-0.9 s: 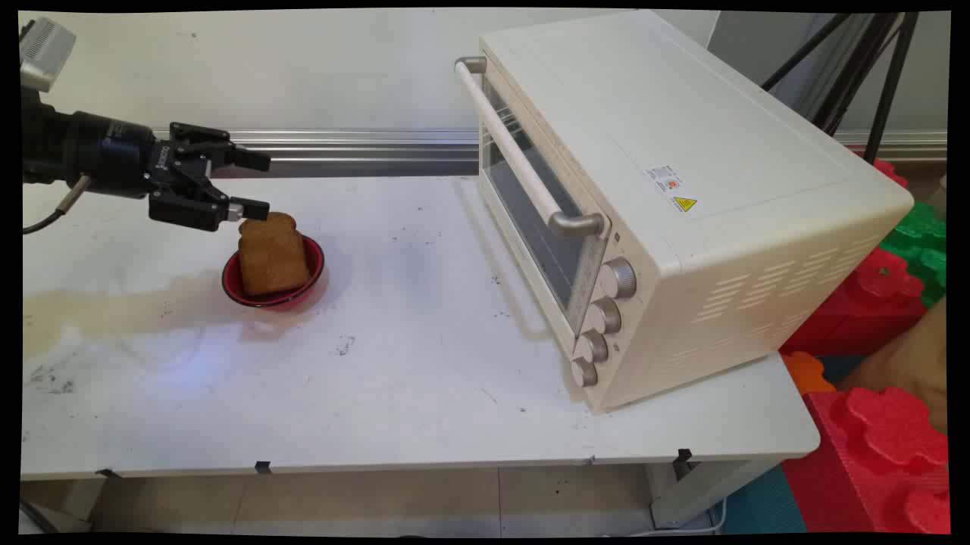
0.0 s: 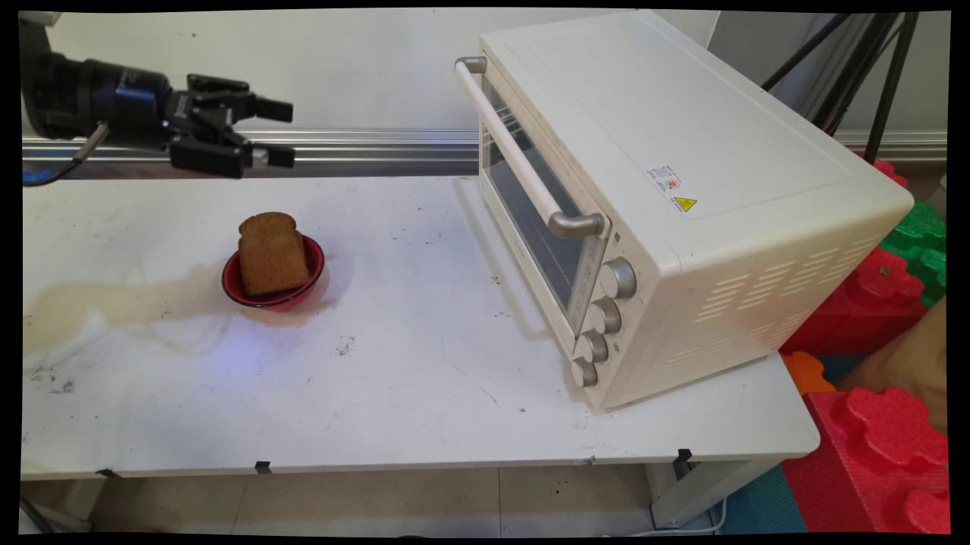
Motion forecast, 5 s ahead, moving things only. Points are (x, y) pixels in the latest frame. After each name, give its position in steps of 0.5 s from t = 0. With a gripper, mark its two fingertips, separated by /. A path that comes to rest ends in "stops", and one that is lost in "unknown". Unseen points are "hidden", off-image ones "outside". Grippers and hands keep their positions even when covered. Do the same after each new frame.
toaster oven glass door with handle: (530, 197) (530, 197) (530, 197) (530, 197) (530, 197) (530, 197) (530, 197) (526, 198) (519, 199) (510, 202) (493, 210)
black robot gripper: (293, 157)/(291, 112) (343, 122)/(335, 79) (401, 108)/(387, 67) (450, 112)/(433, 70) (479, 115)/(462, 79) (493, 114)/(479, 90) (507, 114)/(496, 101) (508, 120)/(500, 113) (501, 132)/(494, 124) (490, 145)/(485, 138) (466, 172)/(462, 165)

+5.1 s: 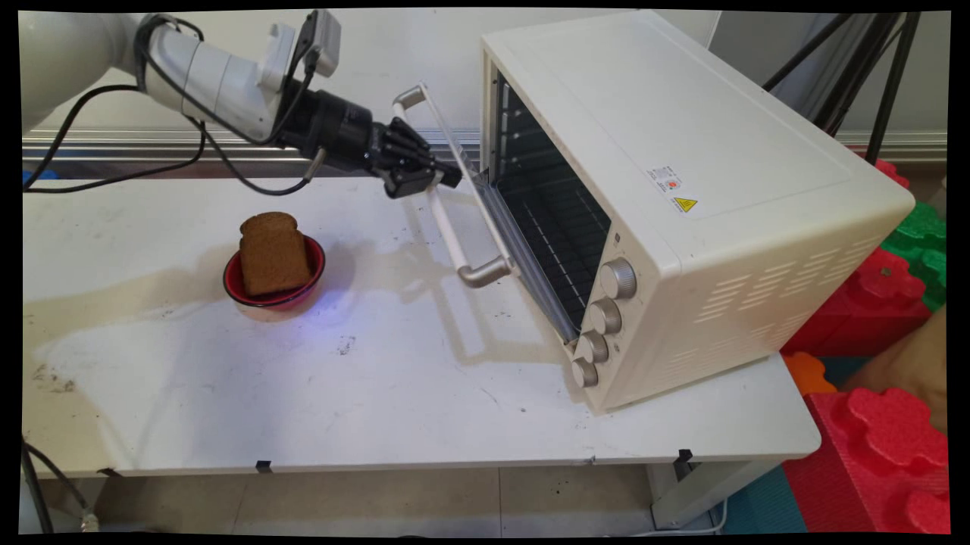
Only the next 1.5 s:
toaster oven glass door with handle: (488, 212) (467, 225) (455, 240) (449, 254)
black robot gripper: (459, 180)/(455, 173) (426, 216)/(421, 206) (400, 245)/(396, 236) (380, 268)/(377, 257)

